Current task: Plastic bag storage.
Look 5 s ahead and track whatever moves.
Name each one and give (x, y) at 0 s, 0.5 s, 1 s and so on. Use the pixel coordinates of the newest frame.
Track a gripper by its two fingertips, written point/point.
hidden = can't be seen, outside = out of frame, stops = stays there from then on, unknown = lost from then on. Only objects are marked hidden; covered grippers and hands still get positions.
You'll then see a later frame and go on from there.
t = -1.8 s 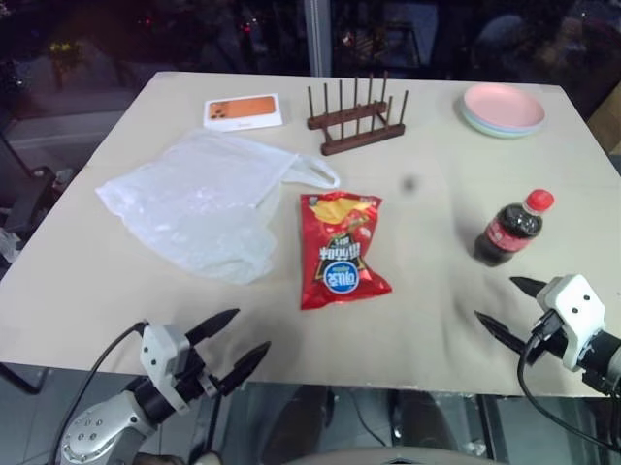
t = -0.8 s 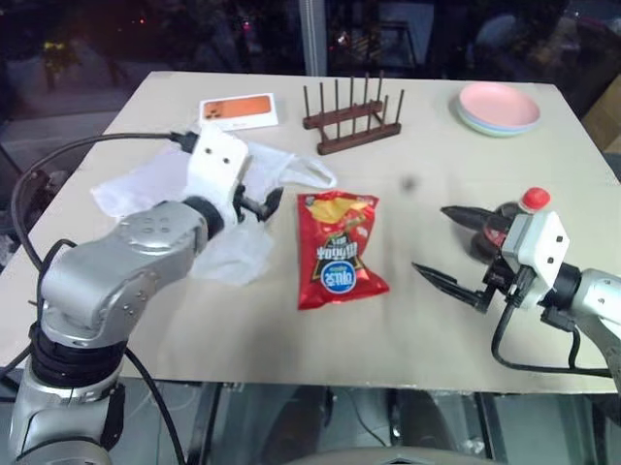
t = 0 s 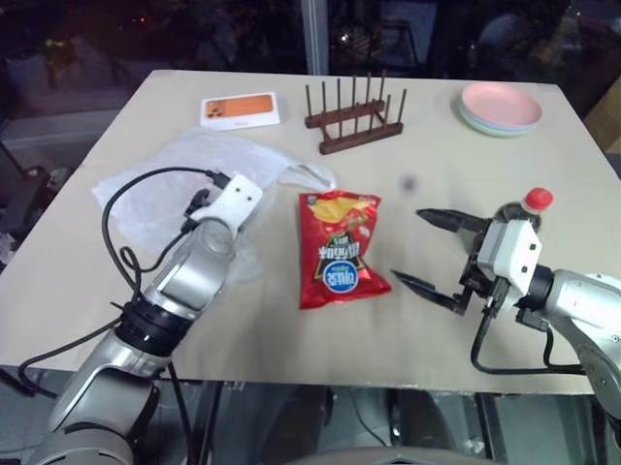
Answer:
white plastic bag: (203, 201) (211, 196) (229, 194) (231, 194) (227, 194) (225, 191) (230, 182) (231, 189) (228, 201) (239, 205) (240, 203)
red bag of chips: (339, 249) (340, 249) (338, 248) (336, 249) (328, 250) (324, 251) (322, 252) (313, 248) (305, 246) (313, 246) (313, 246)
cola bottle with red cap: (509, 229) (510, 229) (506, 228) (511, 221) (418, 164) (317, 169) (268, 201) (271, 205) (262, 199) (245, 194) (243, 192)
left gripper: (212, 188)/(243, 203) (219, 176)/(236, 184) (241, 167)/(246, 171) (244, 164)/(250, 168) (245, 162)/(251, 166) (234, 154)/(240, 158) (236, 155)/(242, 159) (250, 177)/(256, 181) (253, 185)/(259, 189) (244, 179)/(249, 183) (244, 172)/(249, 176)
right gripper: (390, 270)/(416, 212) (412, 271)/(445, 229) (448, 268)/(488, 245) (473, 241)/(508, 222) (383, 193)/(409, 178) (292, 198)/(311, 182) (249, 221)/(263, 204) (252, 217)/(264, 202) (251, 191)/(275, 177) (248, 196)/(279, 169) (332, 233)/(355, 222)

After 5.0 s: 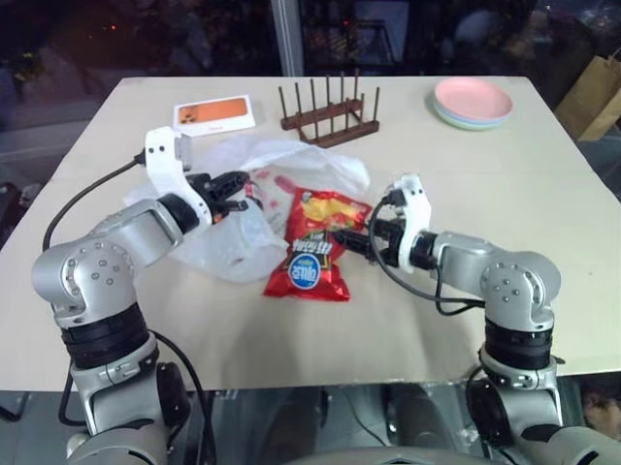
white plastic bag: (240, 203) (236, 200) (231, 197) stops
red bag of chips: (313, 246) (309, 237) (305, 228) (306, 229) (296, 225) (292, 199) (289, 176) (276, 180) (274, 195) (288, 207) (290, 213)
left gripper: (244, 172)/(249, 176) (247, 171)/(253, 176) (250, 170)/(256, 175) (249, 169)/(255, 173) (262, 188)/(267, 192) (278, 187)/(283, 191) (280, 191)/(285, 195) (280, 191)/(285, 195) (274, 177)/(279, 181) (264, 171)/(270, 174) (263, 175)/(269, 179)
right gripper: (332, 233)/(355, 222) (325, 228)/(341, 219) (318, 222)/(327, 216) (319, 223)/(323, 218) (310, 214)/(314, 209) (307, 190)/(310, 185) (308, 174)/(311, 170) (288, 181)/(293, 175) (267, 193)/(281, 184) (286, 187)/(316, 172) (338, 172)/(358, 159)

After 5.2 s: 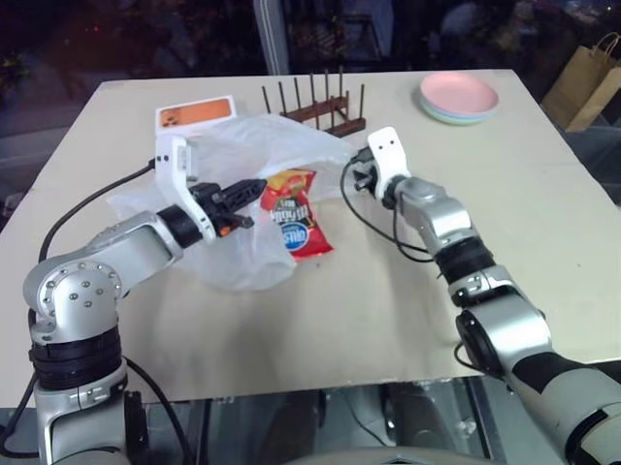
white plastic bag: (231, 194) (236, 198) (235, 197) (240, 194) (228, 164) (261, 129) (307, 120) (334, 110) (386, 142) (411, 151) (389, 155)
red bag of chips: (289, 213) (287, 215) (289, 213) (290, 210) (302, 192) (319, 227) (316, 243) (317, 241) (319, 239) (324, 241) (326, 240)
cola bottle with red cap: (234, 195) (234, 195) (237, 196) (243, 194) (243, 186) (274, 172) (313, 164) (342, 160) (383, 155) (415, 156) (417, 158)
left gripper: (262, 179)/(267, 183) (221, 229)/(237, 242) (234, 290)/(258, 299) (280, 262)/(290, 265) (180, 106)/(191, 112) (142, 24)/(156, 27) (211, 36)/(221, 40) (234, 22)/(243, 23) (291, 77)/(298, 79) (319, 86)/(325, 89) (322, 83)/(329, 86)
right gripper: (352, 171)/(360, 163) (356, 165)/(362, 160) (353, 170)/(360, 163) (361, 176)/(367, 169) (361, 137)/(366, 132) (403, 105)/(408, 101) (428, 87)/(433, 81) (447, 62)/(452, 54) (485, 157)/(490, 152) (508, 185)/(546, 162) (409, 216)/(440, 178)

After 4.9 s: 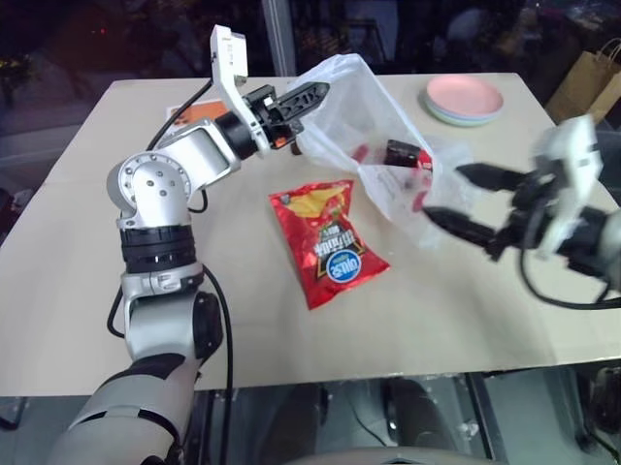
white plastic bag: (388, 153) (392, 164) (391, 169) (389, 173) (387, 177) (383, 176) (380, 168) (376, 165) (380, 171) (393, 171) (402, 148)
red bag of chips: (326, 240) (325, 240) (327, 239) (333, 239) (358, 221) (377, 196) (382, 167) (372, 160) (386, 179) (393, 182) (407, 160)
left gripper: (323, 83)/(330, 86) (320, 84)/(327, 87) (305, 93)/(312, 96) (298, 115)/(304, 119) (301, 134)/(307, 138) (301, 150)/(306, 154) (322, 165)/(328, 168) (334, 145)/(340, 148) (324, 134)/(330, 137) (327, 134)/(334, 137) (320, 86)/(327, 88)
right gripper: (422, 209)/(455, 169) (354, 245)/(381, 218) (346, 246)/(355, 238) (355, 247)/(360, 242) (377, 231)/(382, 227) (393, 205)/(398, 201) (394, 171)/(399, 166) (372, 148)/(377, 143) (387, 207)/(423, 179) (413, 253)/(451, 223) (472, 163)/(499, 143)

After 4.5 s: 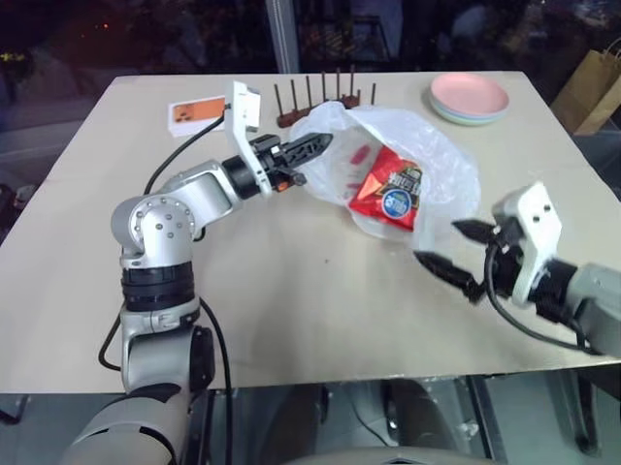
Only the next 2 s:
white plastic bag: (393, 171) (402, 148) (412, 126) (415, 110) (397, 149)
red bag of chips: (393, 182) (407, 160) (421, 139) (430, 121) (392, 154)
cola bottle with red cap: (416, 156) (417, 160) (418, 164) (417, 169) (407, 146)
left gripper: (327, 134)/(334, 137) (320, 86)/(327, 88) (312, 38)/(319, 39) (306, 0)/(312, 0) (299, 139)/(305, 141)
right gripper: (413, 253)/(451, 223) (472, 163)/(499, 143) (531, 72)/(546, 64) (575, 0)/(581, 0) (485, 172)/(490, 169)

